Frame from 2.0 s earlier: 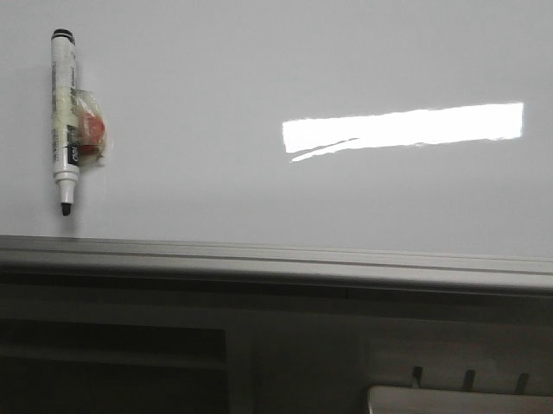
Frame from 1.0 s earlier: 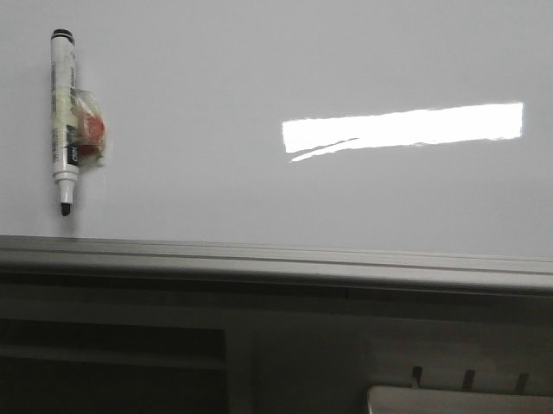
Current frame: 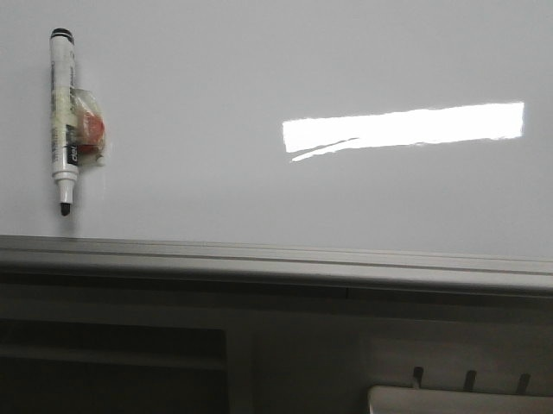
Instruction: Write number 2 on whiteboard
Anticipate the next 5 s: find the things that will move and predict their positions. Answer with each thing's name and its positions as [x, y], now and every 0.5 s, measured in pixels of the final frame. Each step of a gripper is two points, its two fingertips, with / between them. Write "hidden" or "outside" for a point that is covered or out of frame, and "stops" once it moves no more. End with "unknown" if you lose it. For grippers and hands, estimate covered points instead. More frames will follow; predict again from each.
white marker with taped red magnet: [67, 122] [67, 122] [67, 122] [67, 122] [67, 122] [73, 119] [108, 94] [153, 38] [158, 55] [160, 67] [158, 62]
left gripper: outside outside outside outside [62, 139]/[14, 110] [103, 168]/[58, 119] [118, 159]/[89, 121] [150, 125]/[118, 95] [137, 147]/[109, 105] [129, 162]/[103, 112] [126, 152]/[103, 98]
right gripper: outside outside outside outside outside outside outside outside outside [121, 43]/[203, 47] [174, 47]/[203, 49]

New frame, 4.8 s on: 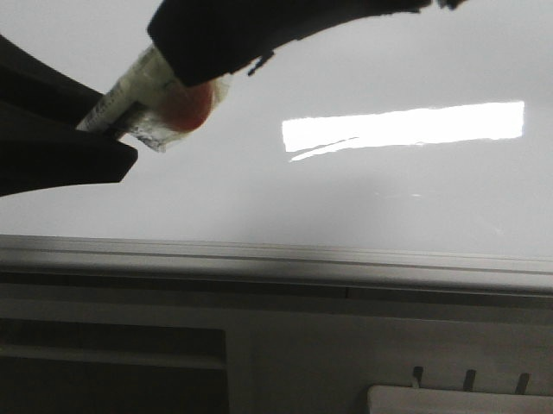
white marker with taped red magnet: [159, 69] [157, 51] [212, 41] [266, 31] [309, 7] [288, 93] [319, 118] [367, 121] [285, 18] [224, 17] [163, 17]
left gripper: [130, 163]/[102, 112] [121, 136]/[105, 76] outside outside outside outside outside outside outside outside outside
right gripper: [168, 57]/[200, 57] [181, 33]/[206, 38] [230, 25]/[250, 29] [279, 18]/[295, 21] outside [293, 102]/[309, 109] [334, 104]/[350, 111] [385, 108]/[400, 115] [313, 1]/[330, 3] [251, 1]/[269, 3] [190, 2]/[209, 4]

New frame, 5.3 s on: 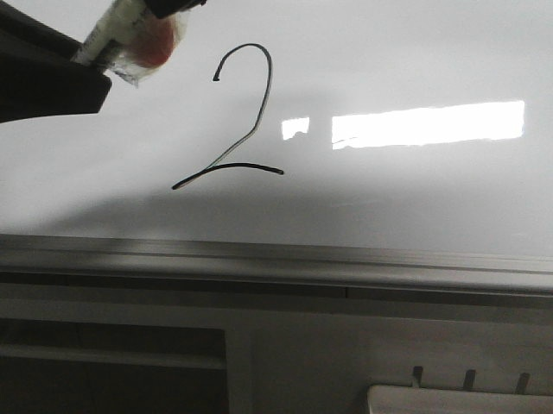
white marker with taped red magnet: [127, 17] [80, 6] [66, 88] [63, 100] stops
left gripper: [105, 93]/[81, 59] [80, 74]/[52, 57] [79, 147]/[49, 82] [81, 157]/[49, 80] [61, 87]/[30, 40] [15, 6]/[0, 0] outside outside outside outside outside

